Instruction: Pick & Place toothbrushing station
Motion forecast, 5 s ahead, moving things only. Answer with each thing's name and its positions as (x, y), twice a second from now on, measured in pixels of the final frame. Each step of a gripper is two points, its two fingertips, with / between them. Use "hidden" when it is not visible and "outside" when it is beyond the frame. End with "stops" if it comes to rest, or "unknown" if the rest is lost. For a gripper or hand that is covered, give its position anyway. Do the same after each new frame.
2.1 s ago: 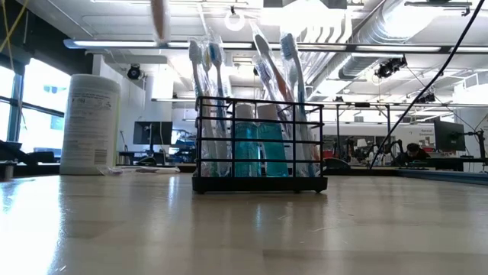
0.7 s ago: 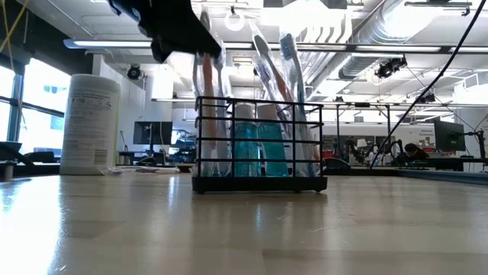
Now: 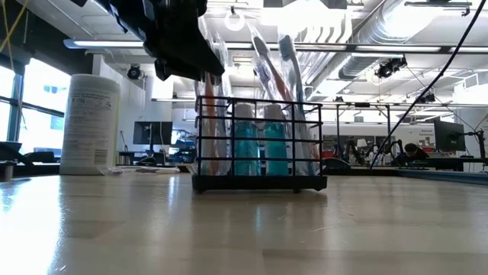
orange wrapped toothbrush: (211, 97) (213, 82) (212, 98) stops
dark purple wrapped toothbrush: (140, 170) (140, 170) (140, 170) (140, 170) (140, 170) (140, 170) (140, 170) (140, 170) (140, 170) (140, 170) (141, 159)
robot's left gripper: (219, 84)/(223, 77) (221, 50)/(223, 39) (215, 68)/(218, 56) (206, 60)/(211, 44) (128, 71)/(130, 60) (141, 98)/(149, 99) (159, 123)/(168, 123) (155, 153)/(165, 155) (138, 165)/(146, 168) (133, 173)/(141, 176) (136, 175)/(137, 175)
robot's right gripper: outside outside outside outside outside outside (286, 6)/(292, 13) (274, 29)/(281, 36) (274, 32)/(281, 38) (276, 36)/(283, 40) (280, 39)/(285, 43)

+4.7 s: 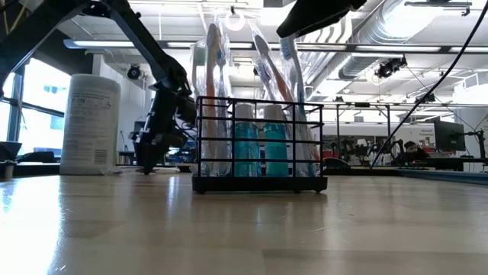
dark purple wrapped toothbrush: (140, 170) (142, 152) (137, 91) (104, 28) (61, 14) hidden hidden hidden hidden (252, 40) (275, 30)
robot's left gripper: (133, 174)/(138, 176) (137, 168)/(137, 169) (144, 100)/(144, 101) (132, 10)/(132, 10) outside outside outside outside outside outside outside
robot's right gripper: (278, 37)/(284, 41) (279, 39)/(286, 43) (280, 28)/(288, 34) outside outside outside outside outside outside outside outside

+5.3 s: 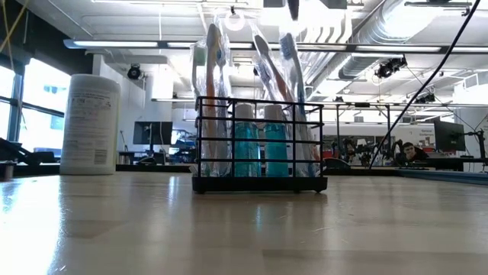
dark purple wrapped toothbrush: (292, 8) hidden hidden hidden hidden hidden hidden hidden hidden hidden (217, 29)

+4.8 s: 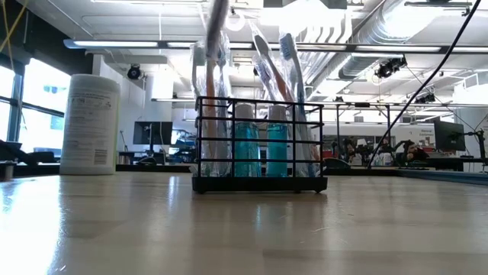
dark purple wrapped toothbrush: (217, 23) (217, 39) (216, 57) (210, 76) (207, 94) (208, 103) (207, 102) stops
robot's left gripper: outside outside (228, 29)/(228, 29) (211, 64)/(211, 64) (211, 85)/(211, 82) (210, 89)/(211, 80) (210, 67)/(208, 58) outside (207, 19)/(205, 19) (216, 75)/(210, 76) (226, 110)/(220, 112)
robot's right gripper: outside outside outside outside outside outside outside outside outside outside/(319, 2) (318, 2)/(326, 9)

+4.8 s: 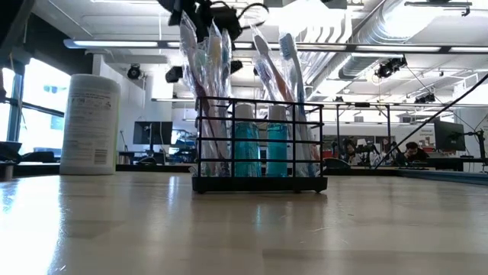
robot's left gripper: (220, 105)/(213, 107) (238, 104)/(231, 107) (242, 130)/(233, 133) (248, 130)/(228, 135) (240, 158)/(216, 162) (243, 175)/(221, 179) (238, 176)/(221, 180) (226, 182)/(225, 183) (231, 138)/(230, 138) (226, 39)/(226, 39) outside
robot's right gripper: outside/(321, 2) (317, 17)/(325, 23) (317, 27)/(325, 32) (319, 40)/(327, 43) (319, 53)/(327, 56) (317, 51)/(324, 54) (316, 50)/(323, 54) (314, 48)/(321, 52) (309, 42)/(317, 48) (306, 37)/(312, 44) (307, 26)/(312, 39)

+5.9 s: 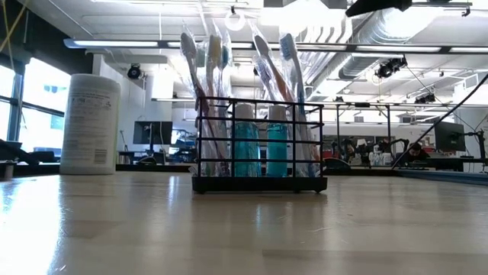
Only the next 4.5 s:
green wrapped toothbrush: hidden (223, 29) (210, 44) (218, 82) (220, 89) (222, 95) (228, 86) (226, 98) stops
robot's left gripper: outside outside (215, 9)/(215, 8) (220, 57)/(221, 57) (222, 72)/(224, 70) (224, 81)/(226, 80) (231, 67)/(236, 65) (220, 62)/(234, 57) outside (147, 28)/(147, 28)
robot's right gripper: outside/(344, 17) (362, 3)/(367, 24) outside/(379, 15) outside/(389, 3) outside/(389, 8) outside/(389, 8) outside/(390, 9) outside/(392, 9) outside outside

